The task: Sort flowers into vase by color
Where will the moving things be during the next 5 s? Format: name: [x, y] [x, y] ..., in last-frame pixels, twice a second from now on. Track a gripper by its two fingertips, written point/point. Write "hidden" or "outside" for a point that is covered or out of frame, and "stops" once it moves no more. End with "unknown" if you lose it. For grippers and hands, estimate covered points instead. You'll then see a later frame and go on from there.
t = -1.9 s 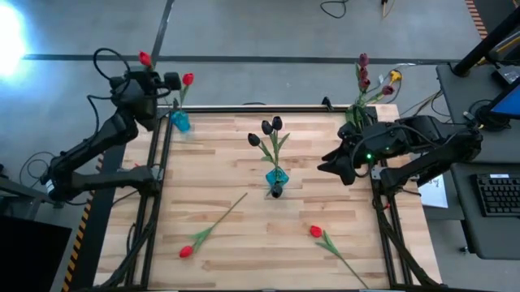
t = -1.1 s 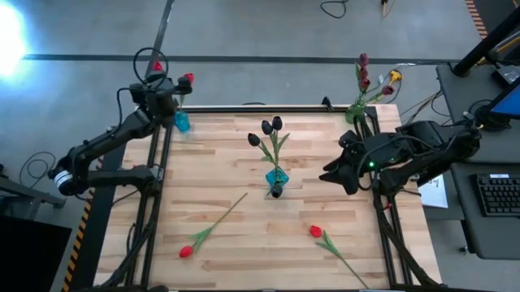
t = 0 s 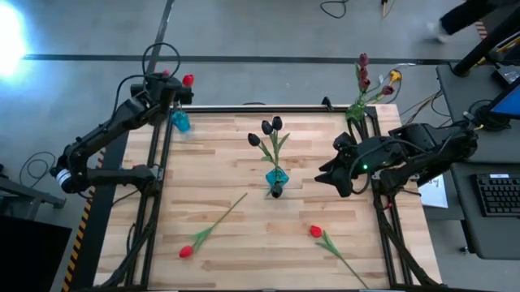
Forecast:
red tulip: [210, 228] [210, 228] [210, 228] [210, 228] [210, 228] [210, 228] [211, 228] [211, 229] [209, 218] [206, 195] [203, 170]
robot's left gripper: [161, 84]/[169, 85] [162, 89]/[171, 90] [166, 115]/[174, 118] [197, 160]/[201, 165] [216, 200]/[221, 203] [205, 242]/[211, 242] [196, 243]/[202, 247] [190, 244]/[194, 248] [192, 241]/[192, 241] [180, 220]/[180, 220] [209, 195]/[209, 195]
robot's right gripper: [315, 179]/[319, 171] [316, 179]/[319, 170] [311, 182]/[316, 174] [308, 182]/[313, 174] [315, 156]/[318, 146] [332, 136]/[335, 121] [335, 143]/[337, 128] [336, 147]/[338, 134] [336, 147]/[338, 133] [338, 143]/[341, 129] [337, 142]/[341, 130]

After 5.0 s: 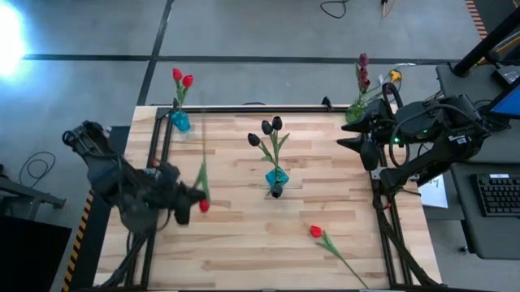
red tulip: [203, 170] [210, 133] [193, 85] [190, 90] [187, 95] [186, 99] [185, 101] [185, 104] stops
robot's left gripper: [209, 195]/[209, 195] [237, 149]/[237, 149] [214, 89]/[214, 89] [207, 73]/[207, 73] [200, 89]/[200, 89] [190, 86]/[190, 86] [187, 85]/[187, 85] [187, 88]/[186, 88] [185, 93]/[177, 91] [183, 97]/[175, 94] [184, 98]/[181, 94]
robot's right gripper: [337, 142]/[341, 130] [327, 145]/[331, 134] [317, 154]/[321, 142] [315, 156]/[319, 144] [316, 155]/[322, 145] [312, 151]/[319, 146] [302, 159]/[310, 153] [300, 163]/[308, 157] stops

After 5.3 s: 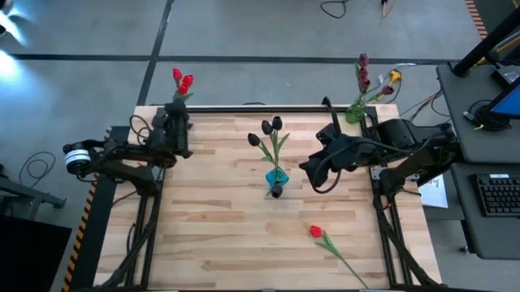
red tulip: [337, 254] [337, 254] [337, 254] [337, 254] [337, 254] [337, 254] [336, 256] [318, 254] [288, 248] [258, 242] [243, 241]
robot's left gripper: [179, 97]/[178, 92] [179, 100]/[186, 97] [183, 115]/[194, 116] [195, 149]/[203, 156] [194, 164]/[200, 171] [197, 195]/[199, 204] [204, 212]/[205, 220] [182, 218]/[177, 228] [180, 216]/[175, 227] [204, 251]/[200, 261] [238, 237]/[234, 250]
robot's right gripper: [301, 166]/[309, 159] [301, 166]/[309, 159] [300, 167]/[308, 160] [316, 207]/[323, 196] [331, 244]/[338, 233] [317, 244]/[325, 240] [319, 238]/[325, 235] [305, 239]/[305, 239] [257, 221]/[257, 221] [249, 219]/[249, 219] [237, 223]/[237, 222]

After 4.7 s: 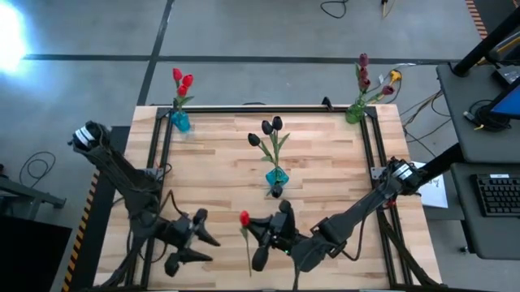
red tulip: [246, 240] [241, 242] [240, 239] [227, 205] [158, 114] [159, 109] [151, 105] [149, 101] [150, 97] stops
robot's left gripper: [218, 247]/[212, 259] [246, 232]/[243, 246] [245, 232]/[245, 234] [233, 201]/[233, 201] [162, 104]/[162, 104] [160, 106]/[160, 106] [145, 100]/[145, 100] [142, 84]/[142, 84] [143, 76]/[143, 76] [146, 81]/[146, 81] [142, 79]/[142, 79]
robot's right gripper: [244, 219]/[244, 218] [236, 223]/[236, 223] [237, 225]/[237, 225] [248, 237]/[253, 217] [262, 222]/[272, 200] [247, 158]/[256, 140] [247, 152]/[256, 136] [247, 147]/[256, 132] [247, 146]/[257, 130] stops

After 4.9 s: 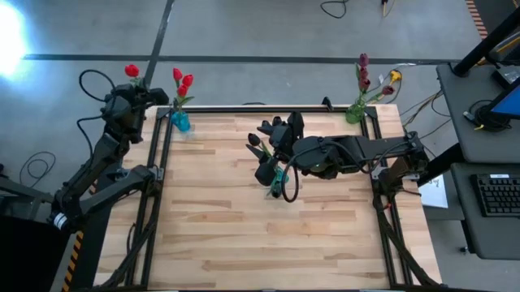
red tulip: [150, 94] [156, 95] [162, 100] [167, 109] stops
robot's left gripper: [143, 79]/[143, 79] [149, 83]/[149, 83] [157, 89]/[157, 89] [159, 93]/[166, 93] [156, 98]/[169, 99] [153, 103]/[171, 105] [149, 115]/[167, 115] [162, 138]/[177, 138] [193, 152]/[197, 157] [206, 155]/[205, 165] [204, 144]/[203, 152]
robot's right gripper: [249, 143]/[259, 129] [250, 144]/[259, 130] [250, 144]/[260, 130] [250, 146]/[261, 130] [251, 151]/[263, 134] [251, 153]/[263, 136] [253, 153]/[266, 136] [262, 173]/[271, 155] [272, 176]/[277, 162] [285, 176]/[285, 171] [309, 162]/[309, 161]

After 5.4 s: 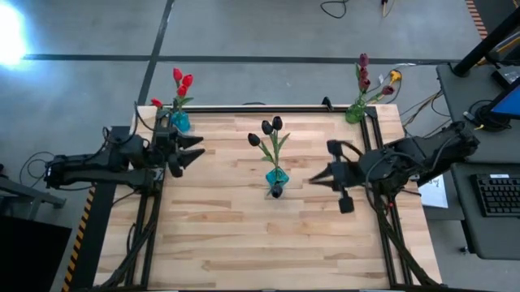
robot's left gripper: [204, 140]/[206, 150] [211, 148]/[213, 160] [214, 158]/[214, 173] [214, 163]/[215, 178] [213, 172]/[212, 187] [208, 170]/[208, 186] stops
robot's right gripper: [309, 178]/[309, 178] [316, 172]/[316, 171] [326, 167]/[326, 167] [333, 170]/[333, 170] [328, 178]/[328, 177] stops

